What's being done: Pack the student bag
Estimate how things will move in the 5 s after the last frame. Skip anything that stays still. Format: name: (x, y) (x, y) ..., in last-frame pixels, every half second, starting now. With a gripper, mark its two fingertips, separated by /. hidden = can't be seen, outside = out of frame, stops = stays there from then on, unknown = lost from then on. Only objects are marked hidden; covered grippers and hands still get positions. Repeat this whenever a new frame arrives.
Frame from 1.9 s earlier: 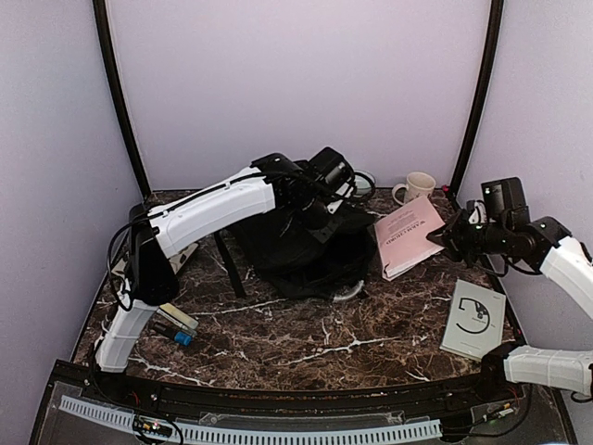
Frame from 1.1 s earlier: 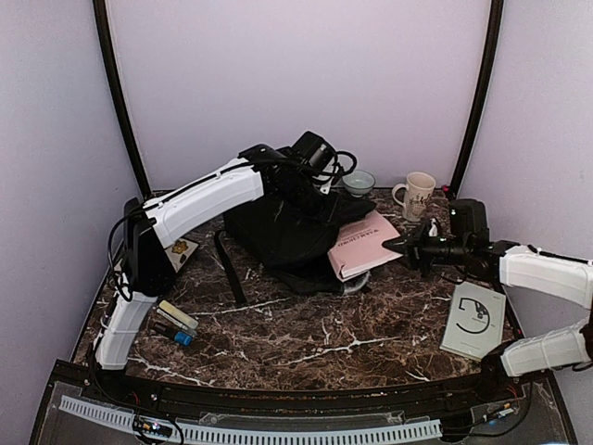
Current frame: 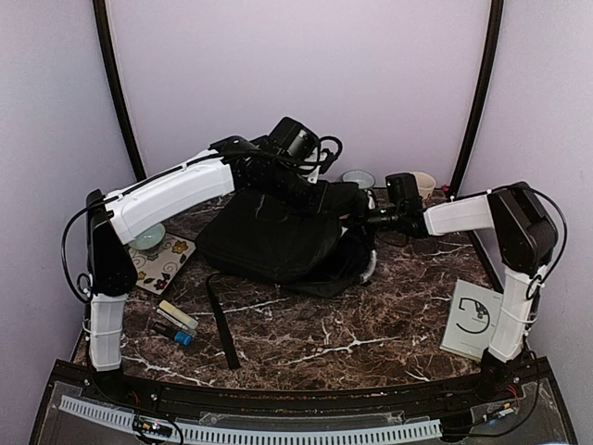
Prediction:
black backpack: (286, 239) (284, 254) (282, 265) (281, 266) (281, 267) (281, 267) (281, 267) (281, 266) (281, 264) (279, 260) (278, 257)
white book with black G: (473, 320) (473, 320) (473, 320) (473, 320) (473, 320) (473, 320) (469, 319) (446, 311) (414, 299) (410, 299) (407, 299)
robot's left gripper: (332, 215)/(332, 215) (325, 237)/(325, 237) (322, 261)/(323, 261) (318, 262)/(318, 262) (317, 263)/(318, 263) (317, 266)/(317, 266) (318, 267)/(318, 267) (317, 267)/(318, 267) (328, 266)/(350, 274) (368, 292)/(385, 292) (374, 308)/(391, 305)
robot's right gripper: (330, 220)/(335, 231) (369, 240)/(394, 253) (460, 262)/(492, 275) (480, 291)/(503, 317) (458, 274)/(477, 303) (474, 272)/(495, 300) (486, 298)/(503, 328) (456, 286)/(474, 315) (420, 283)/(444, 305) (420, 299)/(446, 319) (415, 299)/(435, 318)

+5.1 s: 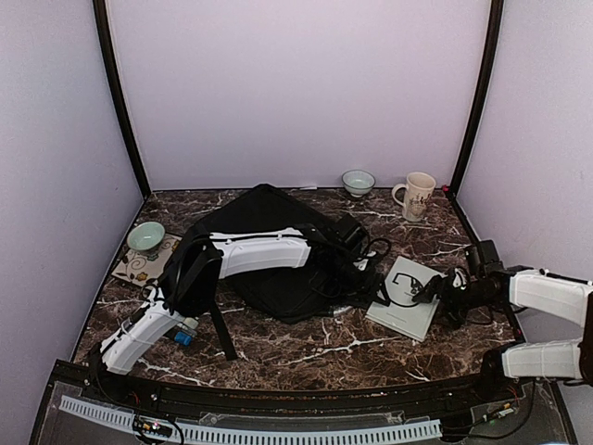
white book with black G: (406, 299) (404, 286) (406, 283) (412, 261) (378, 212) (342, 174) (306, 180) (279, 170) (261, 150) (326, 173) (396, 198)
robot's left gripper: (371, 310)/(389, 306) (369, 310)/(386, 306) (370, 311)/(386, 307) (376, 297)/(395, 293) (315, 171)/(333, 159) (319, 177)/(325, 157) (279, 167)/(279, 163) (254, 161)/(254, 155) (241, 145)/(240, 138) (239, 161)/(241, 141) (285, 223)/(314, 225)
robot's right gripper: (414, 299)/(431, 318) (410, 281)/(419, 301) (414, 291)/(418, 298) (423, 272)/(427, 276) (420, 209)/(421, 213) (372, 192)/(370, 196) (336, 192)/(334, 196) (318, 159)/(318, 181) (300, 155)/(300, 169) (302, 155)/(303, 161) (415, 189)/(420, 194)

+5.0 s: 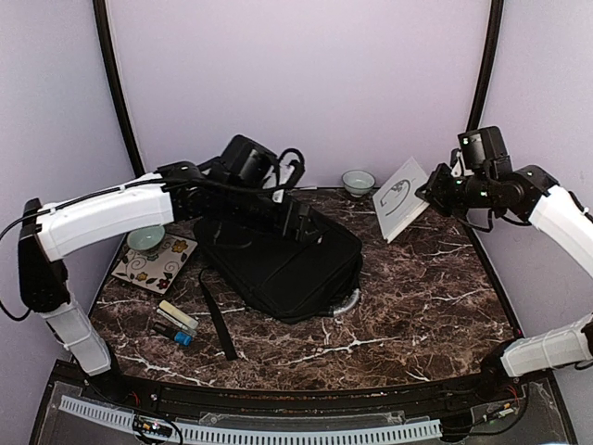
black backpack: (278, 256) (278, 256) (280, 256) (280, 253) (280, 249) (288, 250) (301, 246) (309, 246) (307, 257) (304, 268) (306, 266)
white book with black G: (401, 199) (433, 214) (418, 251) (390, 255) (364, 259) (348, 266) hidden hidden hidden hidden hidden
robot's left gripper: (291, 228)/(320, 232) (312, 278)/(337, 296) (316, 277)/(317, 277) (316, 234)/(316, 234) (324, 231)/(324, 231) (333, 233)/(334, 234) (342, 224)/(343, 224) (342, 223)/(343, 223) (339, 230)/(339, 230) (337, 250)/(344, 251) (313, 217)/(339, 222)
robot's right gripper: (418, 192)/(422, 196) (451, 208)/(455, 212) (443, 238)/(447, 242) (399, 256)/(401, 261) (390, 247)/(393, 252) (375, 253)/(376, 259) (345, 232)/(346, 237) (330, 215)/(335, 228) (364, 216)/(381, 231) (399, 224)/(425, 241) (404, 226)/(428, 246)

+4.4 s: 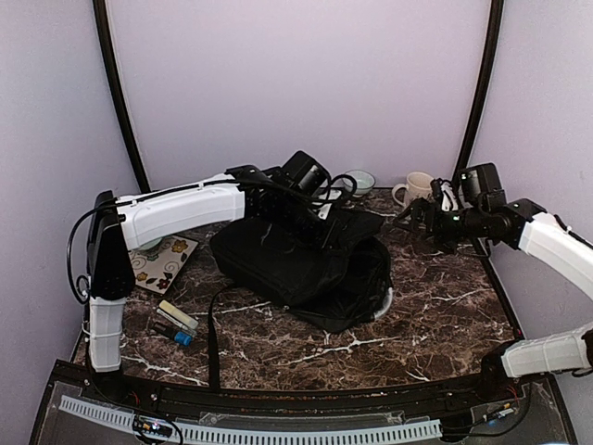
black backpack: (304, 268) (306, 266) (307, 264) (309, 263) (309, 263) (309, 263) (309, 263) (309, 262) (313, 255) stops
robot's left gripper: (337, 251)/(341, 251) (323, 219)/(346, 223) (242, 274)/(264, 281) (279, 318)/(299, 328) (281, 319)/(296, 328) (277, 312)/(293, 323) (254, 312)/(269, 322) (253, 298)/(265, 303) (253, 271)/(266, 275) (237, 295)/(251, 304) (259, 289)/(268, 301)
robot's right gripper: (394, 222)/(420, 239) (404, 227)/(428, 247) (410, 217)/(437, 235) (394, 226)/(423, 240) (378, 232)/(406, 242) (370, 233)/(397, 243) (371, 232)/(398, 241) (373, 260)/(398, 268) (363, 271)/(389, 278) (372, 261)/(402, 266) (383, 256)/(414, 262)

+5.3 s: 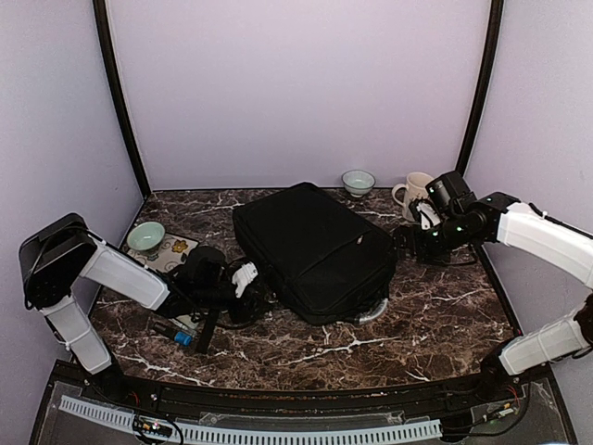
robot's left gripper: (266, 294)/(273, 307) (275, 298)/(280, 309) (279, 298)/(281, 303) (276, 298)/(277, 300) (265, 296)/(265, 296) (256, 301)/(256, 301) (245, 301)/(245, 301) (243, 297)/(243, 297) (250, 302)/(259, 314) (259, 296)/(269, 309) (266, 298)/(266, 298)
robot's right gripper: (386, 255)/(417, 260) (389, 255)/(420, 261) (390, 256)/(421, 263) (379, 261)/(408, 268) (365, 287)/(392, 289) (370, 260)/(401, 259) (359, 264)/(384, 260) (352, 307)/(369, 295) (346, 320)/(362, 308) (348, 320)/(365, 309) (346, 323)/(363, 312)

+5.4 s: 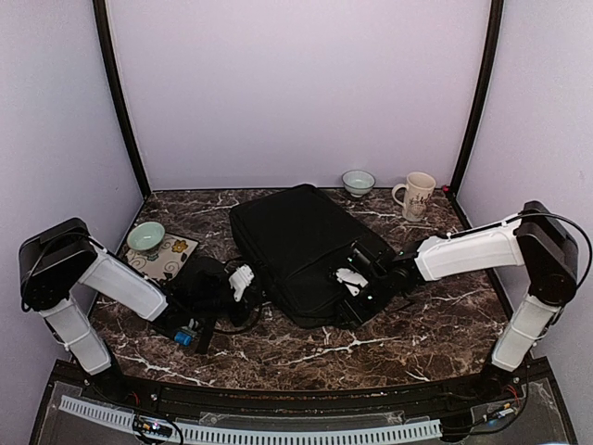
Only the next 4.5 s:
black backpack: (305, 256) (299, 249) (296, 246) (296, 246) (298, 246) (299, 246) (300, 245) (302, 245) (312, 244) (316, 244)
robot's left gripper: (265, 299)/(265, 299) (270, 315)/(270, 315) (284, 332)/(284, 332) (268, 299)/(278, 316) (224, 255)/(254, 262) (213, 257)/(238, 252) (218, 260)/(240, 251) (244, 251)/(244, 251) (267, 266)/(267, 266) (236, 250)/(269, 237)
robot's right gripper: (338, 325)/(354, 314) (317, 317)/(333, 308) (303, 312)/(319, 304) (312, 308)/(329, 299) (338, 270)/(363, 259) (349, 219)/(376, 216) (353, 241)/(380, 239) (357, 246)/(384, 243) (364, 265)/(390, 263) (373, 264)/(400, 263)

